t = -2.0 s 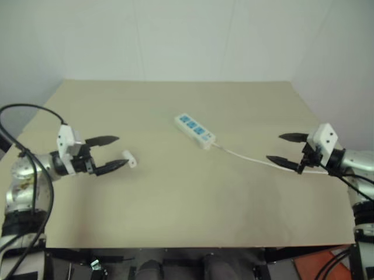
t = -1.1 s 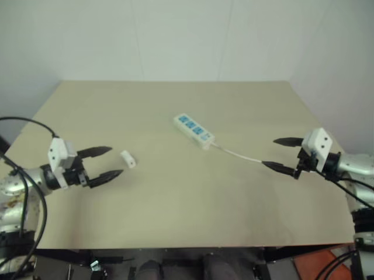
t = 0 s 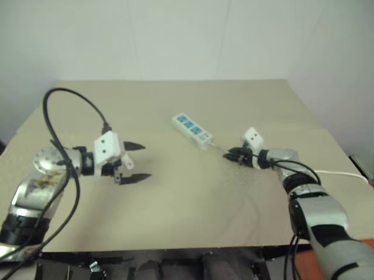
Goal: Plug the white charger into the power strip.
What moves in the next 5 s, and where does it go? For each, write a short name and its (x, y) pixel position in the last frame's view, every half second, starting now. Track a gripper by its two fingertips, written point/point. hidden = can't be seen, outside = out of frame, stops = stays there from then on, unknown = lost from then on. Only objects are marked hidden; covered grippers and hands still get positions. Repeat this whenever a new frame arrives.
white power strip with blue sockets: (194, 131) (192, 136) (196, 152) (198, 152) (199, 152) (198, 152) (198, 152) (195, 162) (191, 174) (187, 186) (186, 185)
left gripper: (146, 148)/(152, 174) (149, 147)/(154, 174) (162, 149)/(164, 176) (163, 149)/(166, 176) (163, 151)/(165, 177) (163, 152)/(165, 178) (162, 152)/(165, 178) (158, 152)/(152, 174) (153, 151)/(137, 170) (148, 151)/(122, 166) (146, 153)/(120, 166)
right gripper: (227, 150)/(222, 156) (224, 159)/(223, 162) (230, 174)/(221, 184) (220, 162)/(202, 172) (216, 157)/(197, 165) (215, 157)/(196, 165) (214, 158)/(196, 165) (214, 164)/(199, 175) (213, 172)/(202, 188) (213, 179)/(206, 201) (211, 179)/(204, 201)

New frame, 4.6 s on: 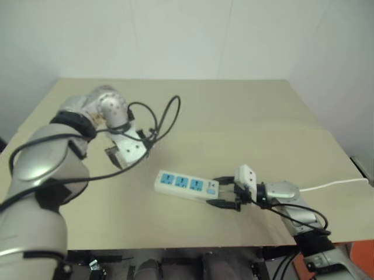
white power strip with blue sockets: (187, 186) (186, 185) (184, 184) (184, 184) (184, 184) (185, 184) (184, 181) (181, 179) (177, 182) stops
white charger: hidden hidden hidden hidden hidden hidden (157, 135) (171, 140) (187, 166) (188, 174) (186, 174)
left gripper: (146, 152)/(120, 167) (146, 154)/(120, 166) (146, 156)/(119, 165) (146, 157)/(122, 165) (147, 156)/(130, 163) (148, 155)/(138, 161) (162, 127)/(160, 135) (178, 129)/(178, 139) (194, 157)/(194, 166) (196, 166)/(195, 174) (194, 164)/(193, 173)
right gripper: (212, 179)/(205, 201) (211, 179)/(204, 201) (210, 179)/(202, 200) (209, 178)/(202, 200) (210, 178)/(202, 200) (210, 178)/(203, 200) (209, 175)/(202, 196) (206, 172)/(200, 193) (202, 172)/(198, 194) stops

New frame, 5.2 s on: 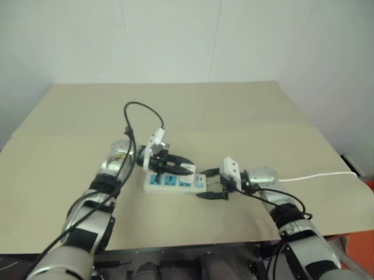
white power strip with blue sockets: (176, 183) (176, 183) (175, 184) (174, 184) (173, 184) (173, 185) (174, 186) (175, 185) (180, 184) (182, 185) (183, 186)
white charger: (187, 174) (186, 175) (185, 177) (183, 180) (182, 181) (182, 182) (182, 183) (184, 183) (189, 181) (191, 183) (193, 184)
left gripper: (195, 164)/(194, 173) (194, 166)/(193, 175) (193, 169)/(192, 178) (191, 171)/(190, 180) (190, 173)/(189, 182) (189, 175)/(189, 184) (186, 176)/(185, 194) (169, 168)/(167, 193) (140, 164)/(139, 188) (129, 168)/(131, 194) (118, 176)/(124, 202)
right gripper: (199, 173)/(195, 195) (199, 174)/(195, 195) (198, 174)/(194, 196) (197, 174)/(193, 196) (197, 175)/(193, 196) (196, 176)/(193, 197) (196, 176)/(193, 198) (199, 176)/(195, 199) (212, 179)/(210, 202) (239, 179)/(237, 204) (260, 180)/(258, 206)

